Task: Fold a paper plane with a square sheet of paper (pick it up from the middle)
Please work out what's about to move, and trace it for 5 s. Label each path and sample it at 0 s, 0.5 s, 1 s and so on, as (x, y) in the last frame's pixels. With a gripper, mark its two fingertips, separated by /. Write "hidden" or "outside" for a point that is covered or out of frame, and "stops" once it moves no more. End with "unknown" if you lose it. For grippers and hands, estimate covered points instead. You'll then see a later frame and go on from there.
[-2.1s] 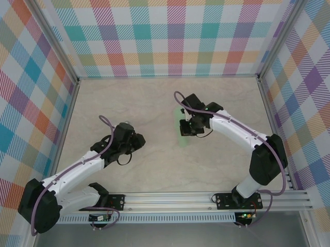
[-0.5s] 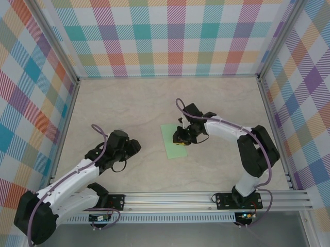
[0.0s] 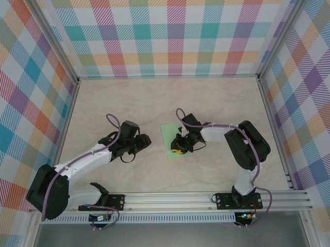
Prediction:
robot's left gripper: (143, 146)/(149, 142) (155, 139)/(159, 138) (163, 135)/(165, 134) stops
robot's right gripper: (171, 150)/(173, 151) (167, 149)/(170, 150) (175, 145)/(179, 147) (178, 148)/(183, 151) (179, 149)/(185, 152) (178, 149)/(182, 152) (181, 151)/(186, 154) (180, 152)/(185, 155) (179, 153)/(184, 155) (174, 147)/(179, 150) (177, 151)/(183, 153)

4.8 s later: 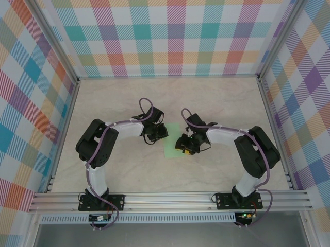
robot's right gripper: (177, 149)/(183, 152) (177, 151)/(183, 153) (171, 146)/(178, 148) (173, 155)/(179, 158) (165, 156)/(171, 160) (164, 154)/(171, 159) (165, 152)/(171, 157) (169, 143)/(176, 148) (171, 138)/(179, 142) (173, 139)/(178, 142) (175, 141)/(176, 142)

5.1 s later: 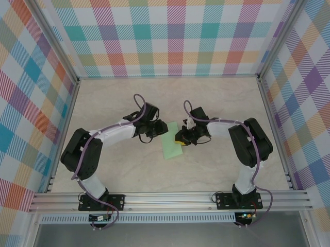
robot's left gripper: (163, 132)/(166, 131) (163, 144)/(167, 143) (163, 148)/(165, 147) (163, 147)/(166, 146) (158, 145)/(166, 144) (168, 157)/(174, 164) (169, 158)/(175, 165) (171, 155)/(173, 158) (172, 155)/(172, 155) (172, 155)/(172, 155) (172, 152)/(172, 152)
robot's right gripper: (175, 141)/(176, 142) (173, 146)/(174, 147) (173, 146)/(176, 148) (172, 143)/(174, 144) (174, 143)/(175, 144) (174, 144)/(175, 144) (175, 144)/(176, 144) (175, 143)/(176, 144) (175, 143)/(178, 145) (186, 135)/(191, 138) (182, 133)/(183, 135)

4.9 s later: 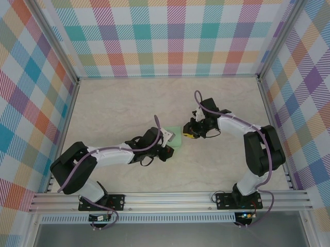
robot's left gripper: (173, 151)/(173, 151) (172, 153)/(172, 153) (171, 153)/(171, 153) (170, 149)/(170, 149) (168, 150)/(169, 150) (168, 149)/(169, 149) stops
robot's right gripper: (183, 134)/(185, 135) (177, 135)/(179, 136) (176, 137)/(177, 137) stops

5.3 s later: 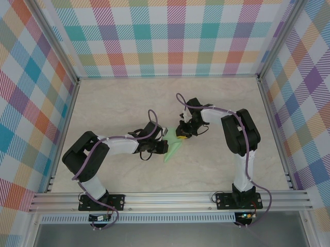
robot's right gripper: (177, 137)/(178, 138) (176, 137)/(178, 138) (176, 137)/(178, 138) (176, 137)/(178, 138) (176, 137)/(178, 138) (176, 137)/(178, 138) (176, 137)/(178, 138) (176, 128)/(180, 129) (175, 156)/(175, 156) (168, 156)/(168, 156) (177, 130)/(177, 130)

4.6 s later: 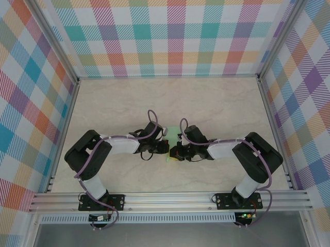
robot's right gripper: (168, 156)/(168, 156) (176, 126)/(176, 126) (178, 134)/(178, 134) (178, 134)/(178, 134) (178, 134)/(178, 134) (178, 134)/(178, 134) (178, 134)/(179, 134) (182, 132)/(182, 132) (171, 157)/(171, 157) (167, 158)/(167, 158) (167, 159)/(167, 159)

